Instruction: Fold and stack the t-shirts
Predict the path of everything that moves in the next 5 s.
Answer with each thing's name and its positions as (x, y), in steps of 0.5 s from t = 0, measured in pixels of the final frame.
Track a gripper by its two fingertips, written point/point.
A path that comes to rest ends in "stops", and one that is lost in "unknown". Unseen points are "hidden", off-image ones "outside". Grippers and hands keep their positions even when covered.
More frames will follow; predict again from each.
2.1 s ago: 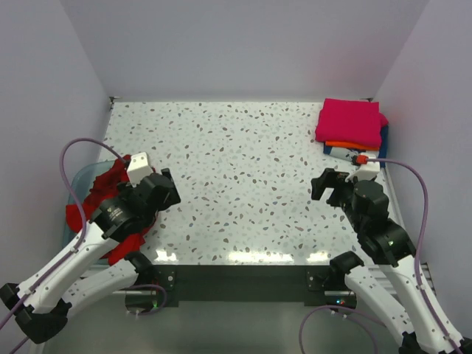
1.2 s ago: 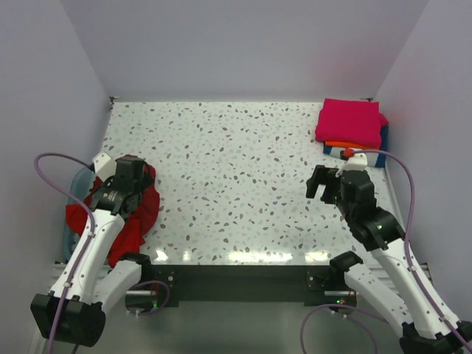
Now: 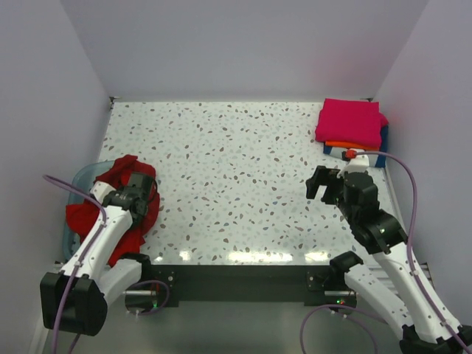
bright red t-shirt: (112, 212) (111, 204) (143, 154) (235, 144) (279, 201) (278, 201) (272, 194) (262, 185) (260, 184) (261, 184) (264, 183)
robot's left gripper: (126, 223)/(130, 215) (106, 183)/(108, 181) (120, 119)/(123, 118) (227, 127)/(236, 130) (193, 148)/(219, 153) (185, 166)/(210, 172) (195, 166)/(219, 173) (202, 172)/(224, 180) stops
robot's right gripper: (308, 181)/(334, 183) (308, 181)/(334, 183) (308, 180)/(335, 182) (307, 175)/(334, 178) (289, 191)/(311, 193) (285, 211)/(304, 214) (276, 202)/(276, 202) (252, 162)/(267, 163) (269, 205)/(280, 205) (265, 209)/(274, 209) (270, 208)/(270, 208)

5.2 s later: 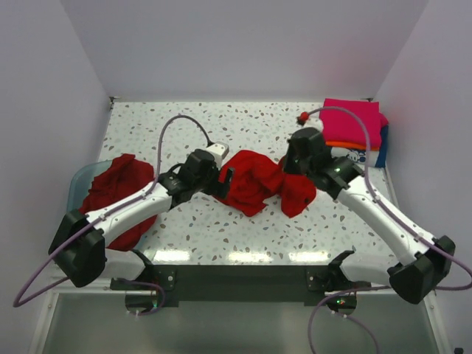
robot's left gripper: (207, 179)/(229, 189) (230, 198)/(251, 212) (245, 206)/(265, 220) (252, 206)/(264, 214) (242, 210)/(242, 210) (195, 207)/(199, 207) (187, 218)/(198, 219) (209, 227)/(224, 229) (209, 226)/(222, 229) (207, 225)/(207, 225) (163, 175)/(163, 175)
robot's right gripper: (284, 162)/(284, 162) (330, 153)/(330, 153) (326, 162)/(326, 162) (328, 163)/(328, 163) (332, 166)/(332, 166) (334, 168)/(334, 168) (335, 172)/(335, 172) (333, 177)/(333, 177) (332, 179)/(332, 179) (333, 179)/(333, 179) (343, 155)/(343, 155)

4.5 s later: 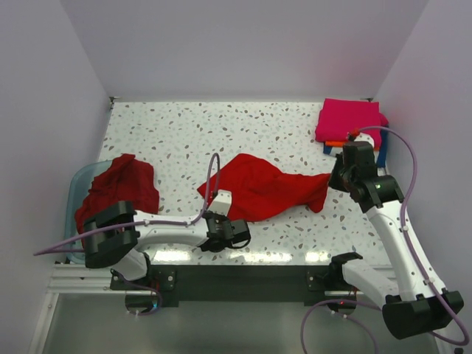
bright red t-shirt: (262, 189) (261, 179) (259, 167) (261, 156) (266, 144) (271, 134) (280, 173) (255, 194) (247, 188) (244, 185) (244, 185)
robot's left gripper: (206, 224)/(206, 224) (160, 171)/(160, 171) (119, 120)/(119, 120) (98, 103)/(98, 103) (174, 108)/(174, 108) (136, 106)/(136, 106) (136, 110)/(136, 110) (161, 114)/(161, 114) (152, 100)/(179, 100) (176, 144)/(201, 146) (182, 156)/(207, 158)
robot's right gripper: (333, 179)/(333, 179) (344, 152)/(344, 152) (394, 115)/(394, 115) (457, 125)/(457, 125) (353, 111)/(353, 111) (391, 102)/(391, 102) (439, 108)/(439, 108) (342, 86)/(342, 86) (289, 102)/(313, 105) (291, 151)/(313, 154) (285, 175)/(305, 179)

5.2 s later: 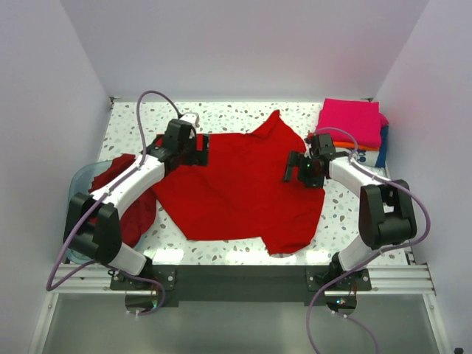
bright red t-shirt: (244, 185) (246, 184) (251, 182) (254, 181) (254, 181) (254, 181) (254, 181) (254, 181) (255, 179) (258, 175) (258, 175)
robot's left gripper: (182, 156)/(206, 158) (181, 155)/(205, 157) (179, 154)/(203, 156) (172, 153)/(197, 154) (164, 152)/(189, 151) (164, 152)/(189, 151) (165, 152)/(189, 151) (165, 152)/(190, 151) (169, 153)/(193, 151) (169, 152)/(193, 151) (193, 180)/(219, 184)
robot's right gripper: (283, 181)/(304, 186) (289, 181)/(310, 187) (301, 170)/(321, 177) (261, 168)/(283, 166) (212, 234)/(224, 224) (201, 241)/(208, 235) (205, 240)/(210, 236) (206, 235)/(206, 235) (214, 202)/(214, 202) (227, 185)/(237, 181) (257, 176)/(274, 174)

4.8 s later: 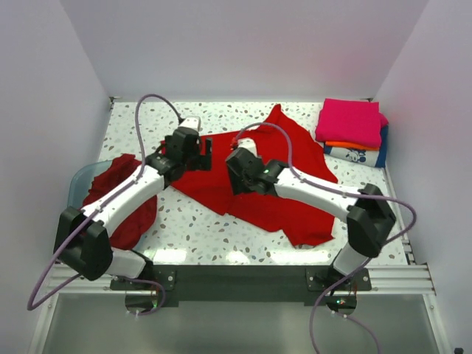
robot's left gripper: (181, 158)/(207, 160) (202, 207)/(226, 212) (210, 212)/(228, 216) (220, 209)/(227, 211) (215, 206)/(215, 206) (188, 184)/(188, 184) (177, 184)/(177, 184) stops
robot's right gripper: (238, 186)/(254, 182) (271, 178)/(289, 178) (277, 185)/(294, 185) (279, 185)/(297, 185) (281, 187)/(301, 187) (277, 196)/(296, 197) (271, 203)/(289, 204) (264, 195)/(282, 196) (253, 184)/(273, 185) (281, 206)/(302, 211) (288, 225)/(310, 232)

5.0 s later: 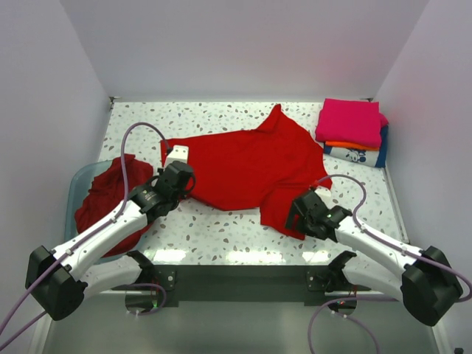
bright red t-shirt: (253, 170) (253, 170) (253, 170) (253, 171) (253, 175) (253, 179) (252, 178) (250, 178) (248, 181) (247, 186) (247, 187)
robot's left gripper: (174, 185)/(174, 185) (173, 184)/(173, 184) (173, 184)/(173, 184) (169, 182)/(169, 182) (172, 190)/(172, 190) (176, 195)/(176, 195) (170, 190)/(170, 190) (173, 196)/(173, 196) (163, 217)/(163, 217) (160, 230)/(160, 230) (168, 216)/(168, 216)
robot's right gripper: (288, 225)/(310, 232) (287, 230)/(304, 234) (291, 231)/(291, 231) (302, 222)/(302, 222) (318, 222)/(318, 222) (323, 223)/(323, 223) (308, 197)/(308, 197) (313, 190)/(313, 190) (319, 214)/(319, 214) (321, 222)/(321, 222) (309, 207)/(309, 207)

